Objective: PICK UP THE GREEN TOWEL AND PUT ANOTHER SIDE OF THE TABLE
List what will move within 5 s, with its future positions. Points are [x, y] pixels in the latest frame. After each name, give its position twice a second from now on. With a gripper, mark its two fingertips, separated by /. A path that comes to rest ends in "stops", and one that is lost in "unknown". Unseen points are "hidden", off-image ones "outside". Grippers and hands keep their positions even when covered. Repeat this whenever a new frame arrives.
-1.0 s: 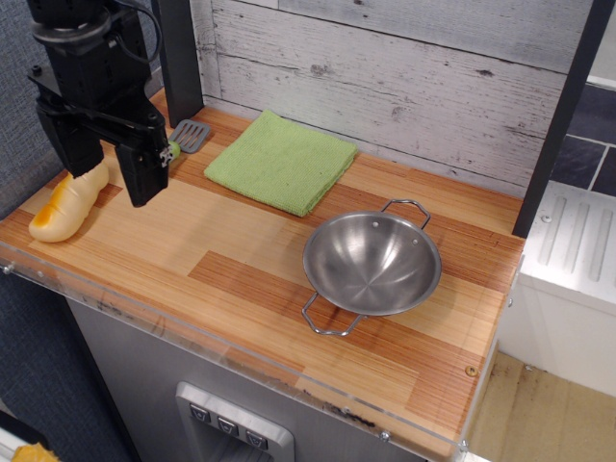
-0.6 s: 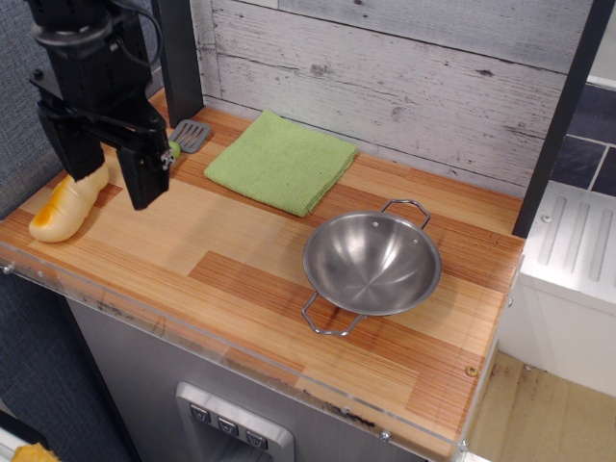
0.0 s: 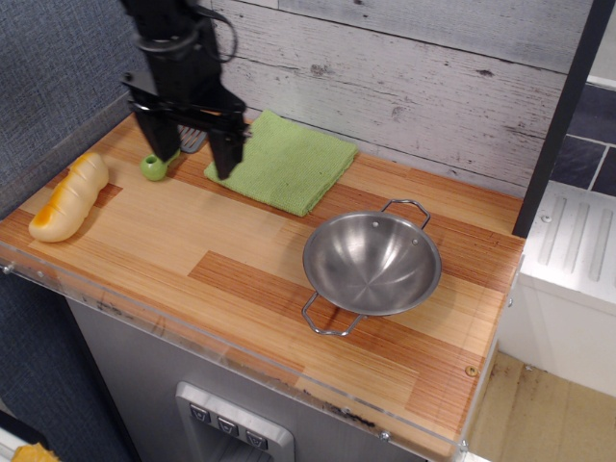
green towel: [282, 162] [282, 162] [282, 162] [282, 162] [270, 170] [256, 180] [231, 197] [190, 224] [157, 250] [161, 256] [164, 255]
black robot gripper: [167, 158]/[225, 176] [225, 159]/[279, 179] [246, 157]/[298, 176] [256, 159]/[304, 179] [244, 168]/[292, 188] [228, 178]/[277, 199] [202, 195]/[251, 217] [161, 222]/[210, 245] [127, 247]/[176, 272] [135, 234]/[188, 249] [141, 195]/[196, 209]

